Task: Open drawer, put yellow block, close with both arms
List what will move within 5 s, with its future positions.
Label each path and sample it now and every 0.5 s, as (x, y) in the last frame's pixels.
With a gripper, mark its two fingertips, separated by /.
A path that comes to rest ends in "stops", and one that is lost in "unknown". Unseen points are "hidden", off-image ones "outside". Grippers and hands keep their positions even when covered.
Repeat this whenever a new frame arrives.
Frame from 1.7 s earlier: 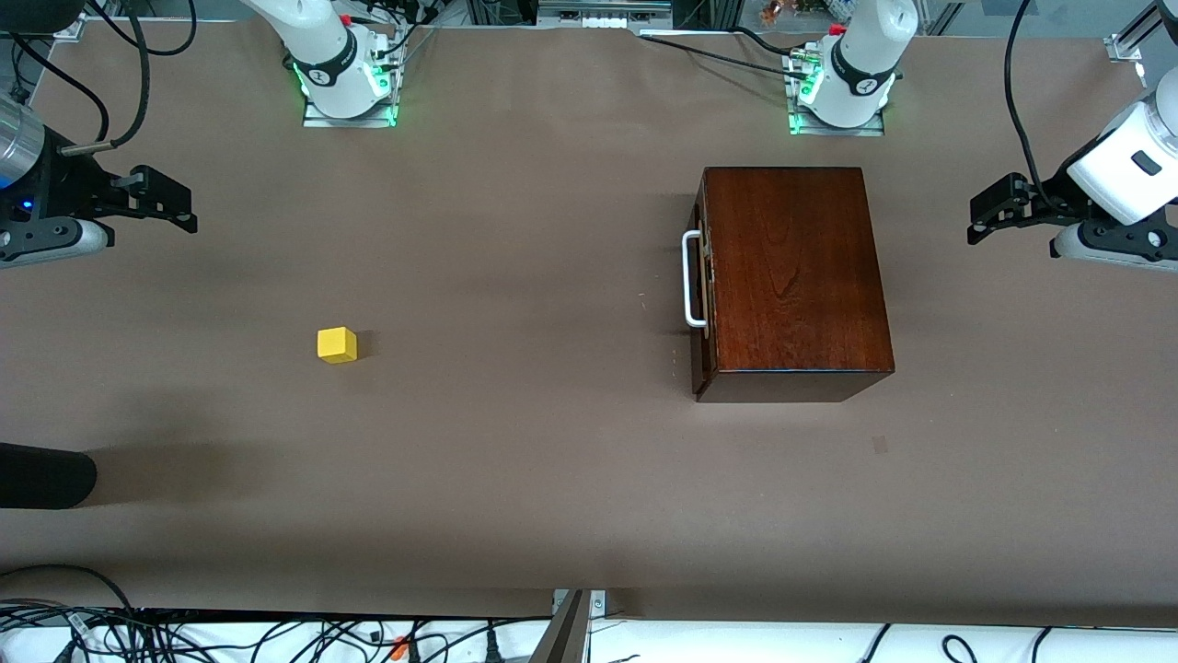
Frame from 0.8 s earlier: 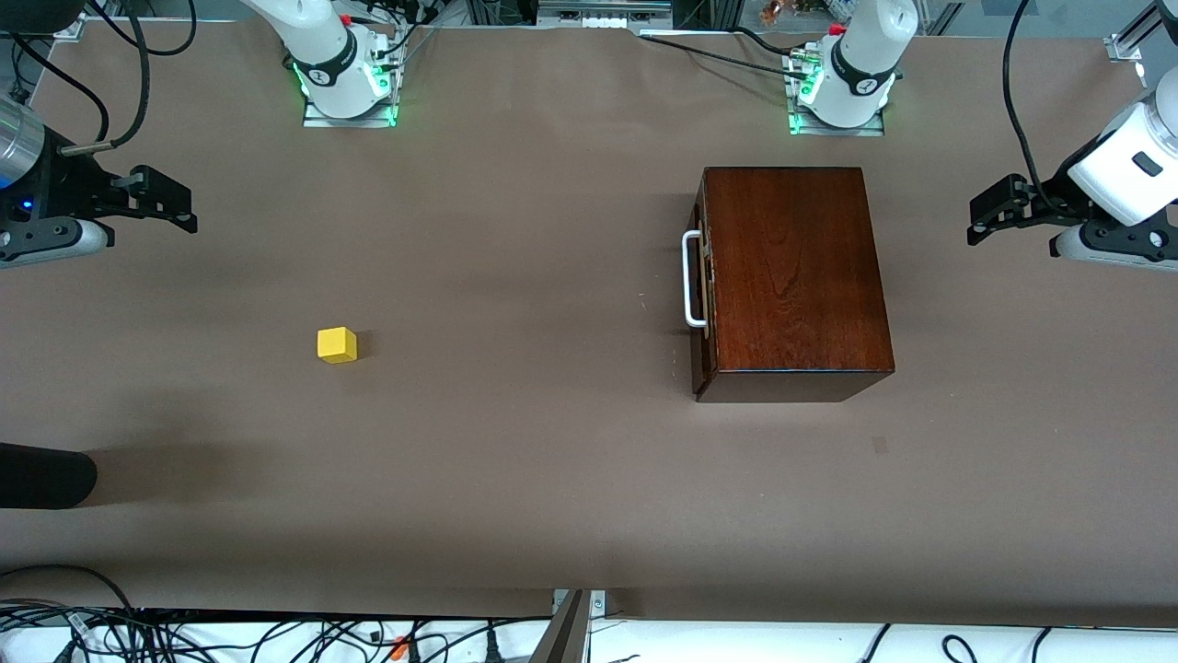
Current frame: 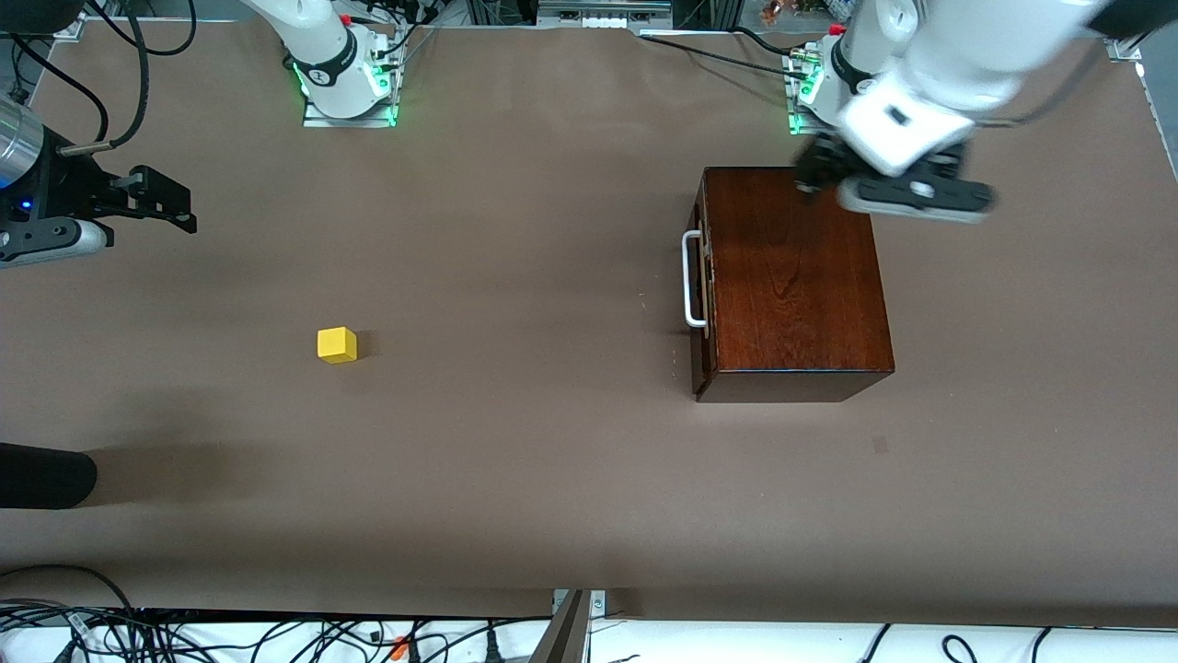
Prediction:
robot's left gripper: (800, 196)/(874, 204) (671, 171)/(740, 170) (631, 199)/(693, 194) (627, 240)/(684, 235) (631, 257)/(685, 254) (638, 270)/(690, 267) (642, 278)/(692, 276) (641, 285)/(691, 283) (641, 290)/(690, 286) (637, 289)/(687, 286) (627, 288)/(677, 285)

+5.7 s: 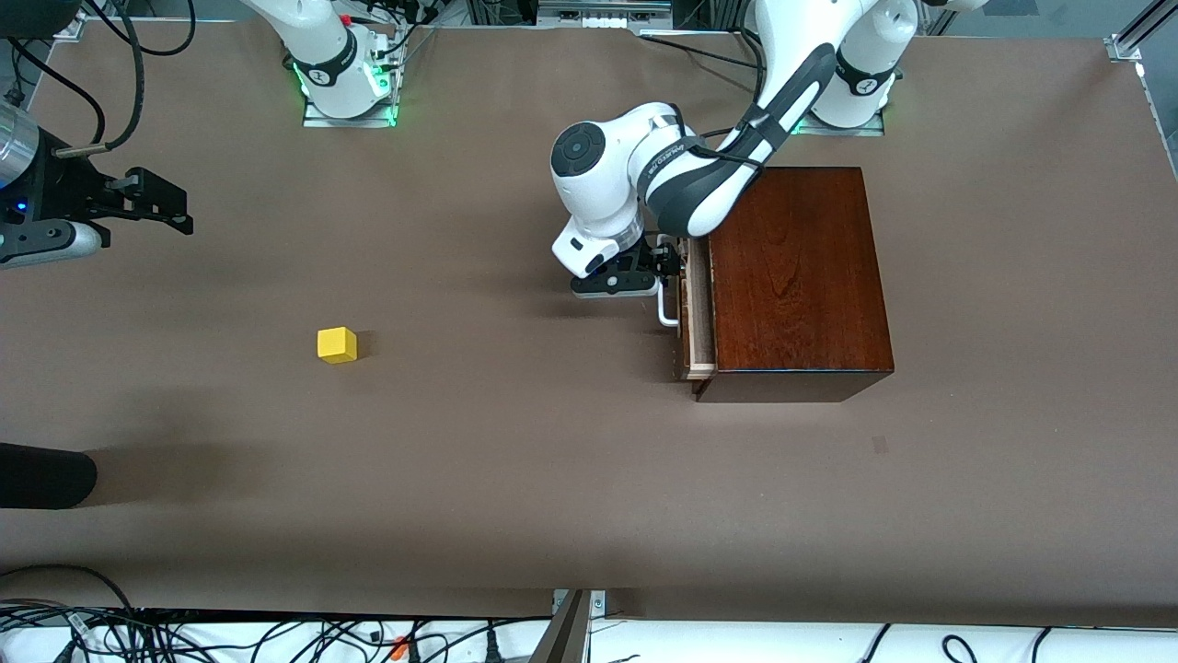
wooden drawer with white handle: (757, 280) (743, 280) (730, 280) (715, 280) (699, 280) stops
robot's left gripper: (612, 283)/(662, 280) (598, 284)/(648, 280) (585, 284)/(636, 280) (572, 286)/(622, 280) (557, 285)/(607, 280) (550, 284)/(600, 279) (547, 274)/(599, 267) (604, 245)/(668, 239) (720, 227)/(792, 222) (831, 241)/(905, 238) (938, 231)/(1013, 234)
robot's right gripper: (111, 239)/(187, 228) (111, 239)/(187, 228) (111, 239)/(186, 228) (110, 239)/(186, 228) (110, 239)/(186, 228) (110, 239)/(185, 228) (109, 239)/(185, 228) (109, 239)/(185, 228) (108, 256)/(184, 246) (140, 288)/(208, 280) (180, 319)/(240, 306)

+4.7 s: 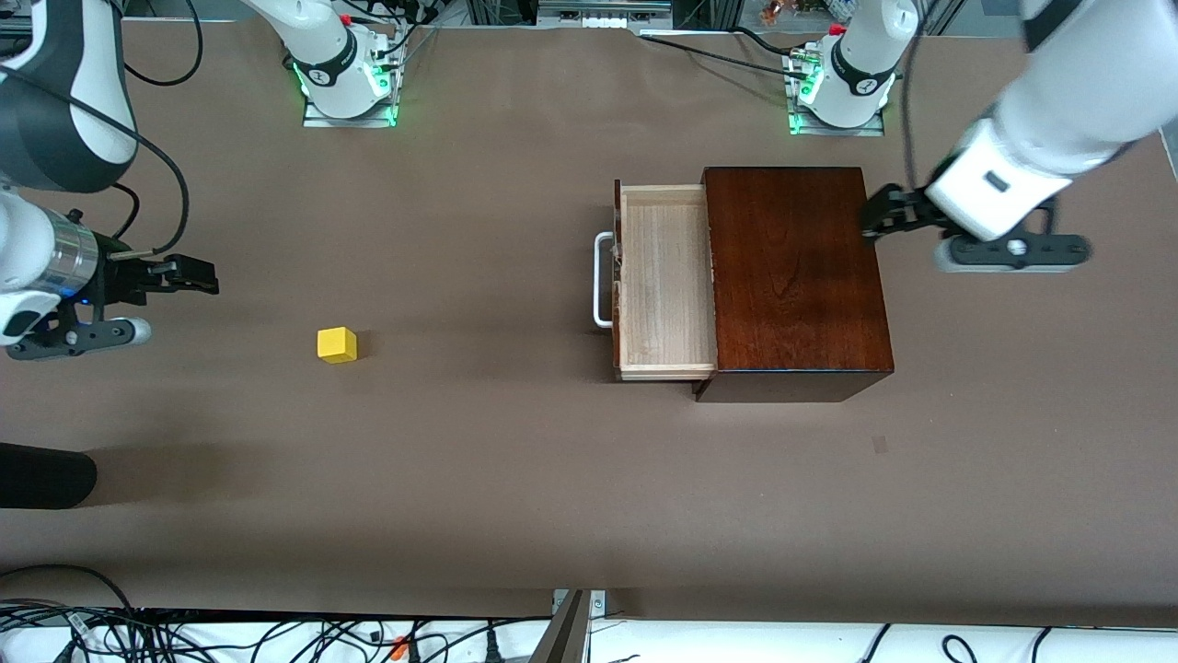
yellow block: (337, 344) (337, 344) (337, 344) (337, 344) (337, 344) (337, 344) (336, 345) (333, 346) (345, 344) (374, 339) (456, 310)
robot's left gripper: (869, 239)/(943, 239) (954, 232)/(1030, 236) (969, 231)/(1045, 240) stops
robot's right gripper: (147, 298)/(213, 287) (195, 325)/(254, 312) (251, 346)/(304, 334) (284, 354)/(334, 343) (296, 350)/(344, 339) (301, 349)/(346, 339) (305, 348)/(345, 339) (311, 347)/(342, 340) (316, 348)/(344, 341) (347, 348)/(376, 337) (435, 317)/(464, 297)

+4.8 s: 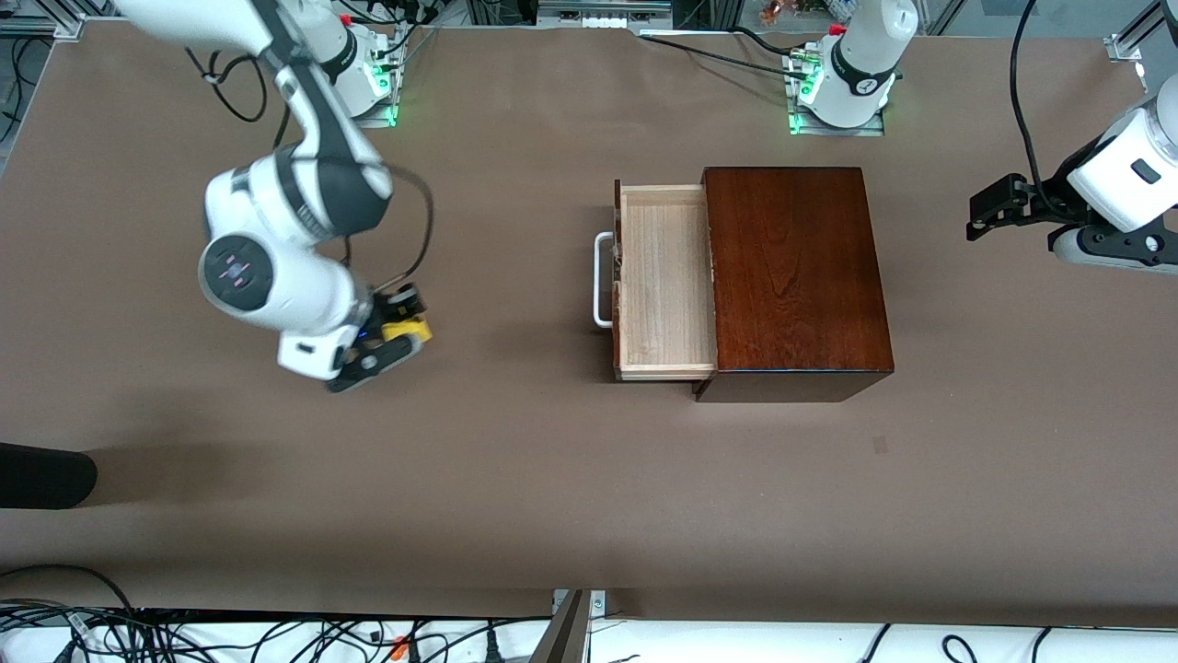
yellow block: (407, 330) (529, 282) (615, 247) (653, 240) (660, 252) (650, 262) (643, 271) stops
robot's right gripper: (385, 334)/(414, 318) (519, 282)/(544, 257) (606, 252)/(625, 224) (652, 247)/(663, 220) (655, 262)/(661, 236) (646, 271)/(650, 245) (640, 281)/(641, 254) (639, 284)/(641, 257) (639, 290)/(640, 263) (629, 296)/(636, 247) (573, 297)/(591, 242)

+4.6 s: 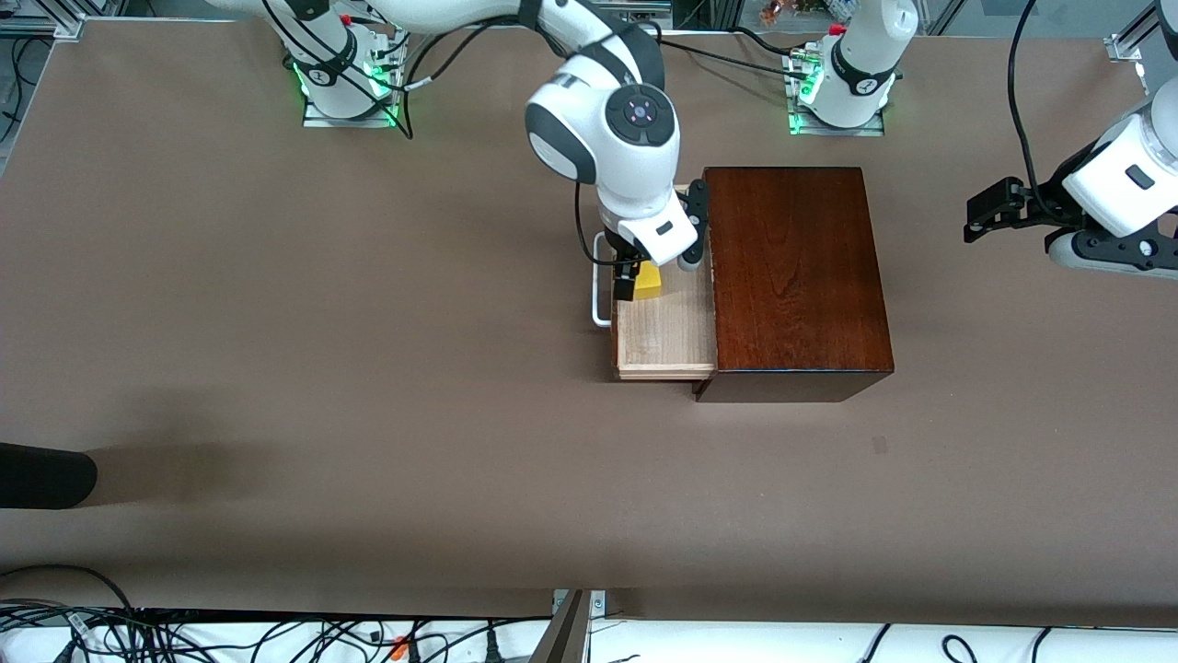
robot's left gripper: (968, 235)/(1044, 244) (967, 237)/(1042, 246) (966, 236)/(1041, 246) (868, 223)/(940, 246) (790, 205)/(857, 238) (656, 195)/(700, 244) (601, 212)/(613, 268) (583, 245)/(577, 296) (594, 245)/(589, 294) (605, 240)/(602, 290) (608, 242)/(604, 291)
robot's right gripper: (625, 293)/(632, 242) (528, 305)/(553, 247) (376, 301)/(422, 243) (268, 263)/(332, 213) (204, 224)/(280, 196) (166, 233)/(239, 213) (165, 231)/(236, 217) (147, 230)/(222, 219) (135, 230)/(210, 221) stops

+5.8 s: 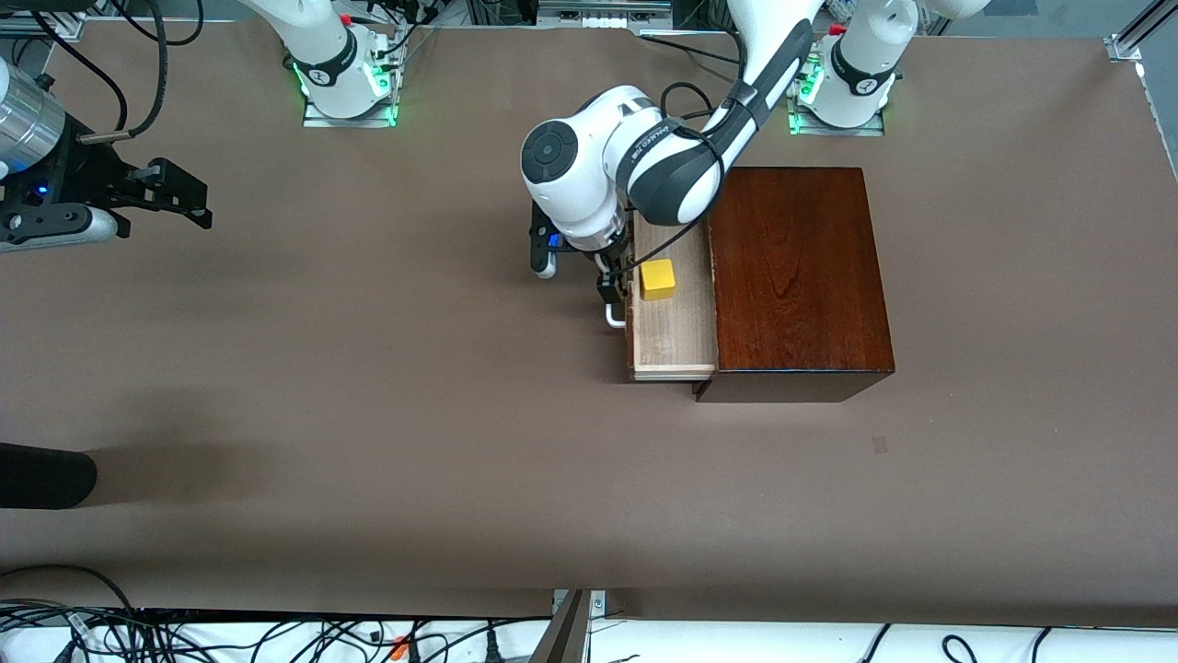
wooden drawer with white handle: (705, 280) (723, 280) (751, 280) (779, 280) stops
robot's left gripper: (622, 244)/(623, 293) (639, 246)/(642, 296) (670, 256)/(676, 307) (699, 264)/(708, 315) (695, 265)/(706, 316) (642, 248)/(665, 295) (666, 218)/(714, 257) (815, 243)/(889, 272) (931, 239)/(1011, 254) (986, 239)/(1067, 250) (970, 236)/(1050, 247)

